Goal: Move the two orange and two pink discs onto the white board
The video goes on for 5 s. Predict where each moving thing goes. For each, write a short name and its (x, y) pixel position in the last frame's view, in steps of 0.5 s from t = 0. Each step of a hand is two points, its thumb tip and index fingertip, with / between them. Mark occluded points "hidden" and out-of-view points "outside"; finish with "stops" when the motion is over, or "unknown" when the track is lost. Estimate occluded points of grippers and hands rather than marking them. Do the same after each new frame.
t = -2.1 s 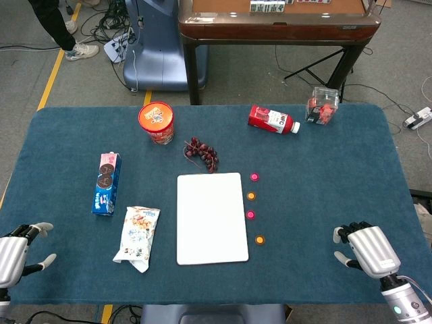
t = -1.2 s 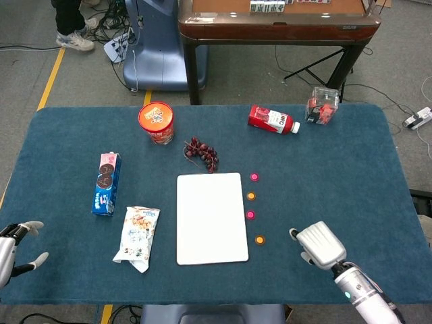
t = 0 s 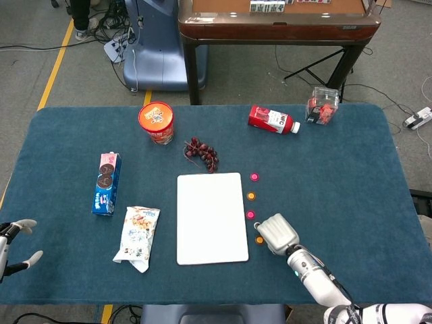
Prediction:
orange disc: (260, 240) (260, 240) (260, 240) (260, 240) (259, 240) hidden hidden (229, 248) stops
right robot hand: (269, 246)/(259, 231) (266, 247)/(257, 233) (263, 247)/(255, 235) (262, 247)/(256, 236) (261, 246)/(256, 237) (246, 249)/(240, 239) (233, 251)/(225, 239) (239, 239)/(228, 222) (252, 215)/(243, 196) (258, 202)/(253, 184) (258, 203)/(254, 186)

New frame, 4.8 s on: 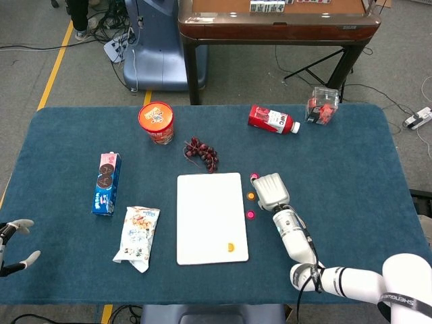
orange disc: (251, 196) (251, 196) (251, 196) (251, 196) (251, 196) (250, 197) (246, 201) (235, 219) (224, 239) (218, 249) (217, 251)
right robot hand: (259, 202)/(254, 186) (257, 203)/(252, 188) (253, 203)/(250, 189) (253, 202)/(250, 190) (253, 201)/(251, 191) (252, 201)/(250, 192) (248, 206)/(246, 196) (238, 223)/(234, 214) (229, 243)/(223, 234) (223, 253)/(215, 244) (222, 255)/(211, 240)

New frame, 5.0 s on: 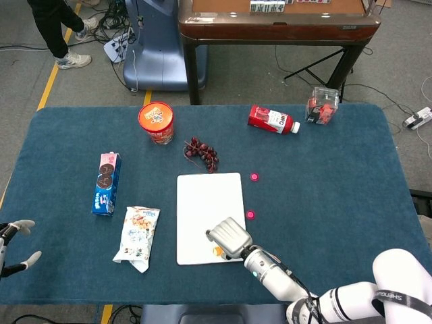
pink disc: (250, 215) hidden (250, 215) (250, 215) (250, 215) (250, 215) (250, 215) (250, 215) (250, 216) (244, 216) (232, 215)
right robot hand: (222, 255)/(211, 240) (243, 233)/(233, 214) (255, 223)/(246, 203) (260, 220)/(253, 202) (259, 223)/(252, 206) (254, 222)/(249, 206) (253, 220)/(250, 207) (253, 220)/(249, 208) (252, 221)/(249, 210) (246, 222)/(244, 211) (236, 221)/(232, 209)

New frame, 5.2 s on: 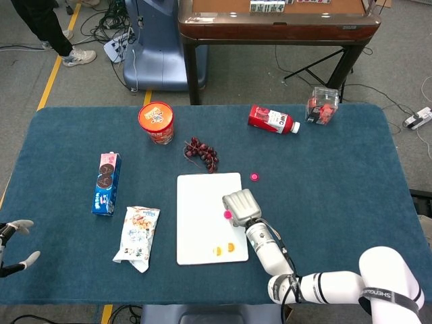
right robot hand: (232, 220)/(227, 209) (232, 215)/(224, 192) (249, 195)/(246, 174) (261, 185)/(259, 166) (261, 183)/(260, 167) (259, 183)/(258, 169) (254, 184)/(254, 171) (254, 182)/(254, 171) (256, 182)/(255, 172) (255, 183)/(254, 173) (252, 185)/(250, 174)

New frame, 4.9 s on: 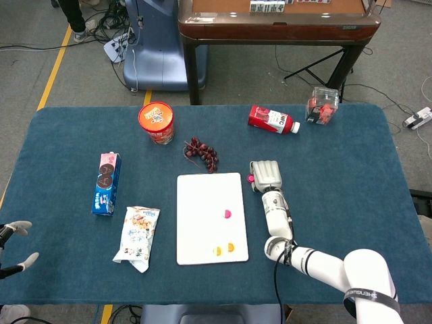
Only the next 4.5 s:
pink disc: (251, 179) (244, 183) (233, 200) (224, 213) (217, 218) stops
left robot hand: (38, 253)/(32, 224) (40, 254)/(34, 225) (39, 253)/(33, 225) (38, 253)/(32, 224) (37, 252)/(31, 224) (38, 253)/(32, 224) (45, 256)/(40, 226) (56, 259)/(53, 229) (59, 260)/(57, 229) (62, 260)/(61, 230)
right robot hand: (253, 184)/(252, 173) (246, 188)/(245, 178) (237, 206)/(233, 194) (229, 219)/(223, 207) (221, 223)/(215, 211) (221, 224)/(213, 206) (247, 220)/(243, 208) (288, 219)/(286, 213) (328, 229)/(328, 225) (347, 232)/(346, 227)

